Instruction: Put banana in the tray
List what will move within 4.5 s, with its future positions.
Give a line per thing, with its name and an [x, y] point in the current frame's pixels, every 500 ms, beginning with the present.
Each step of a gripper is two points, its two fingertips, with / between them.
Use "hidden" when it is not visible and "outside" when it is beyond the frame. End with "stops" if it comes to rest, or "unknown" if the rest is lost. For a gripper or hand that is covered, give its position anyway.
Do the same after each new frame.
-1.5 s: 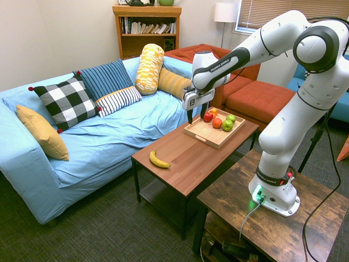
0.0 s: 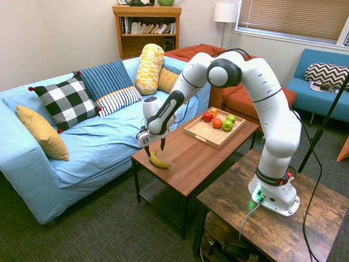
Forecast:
yellow banana: [158, 161] [158, 161] [158, 161] [159, 160] [162, 150] [184, 125] [203, 121] [206, 127] [206, 132] [206, 132]
robot gripper: [149, 157]/[162, 151] [150, 163]/[162, 157] [151, 164]/[162, 159] [153, 163]/[159, 158] [155, 153]/[161, 149] [177, 126]/[183, 123] [196, 120]/[202, 118] [200, 126]/[206, 125] [201, 132]/[207, 130] [200, 133]/[208, 130]

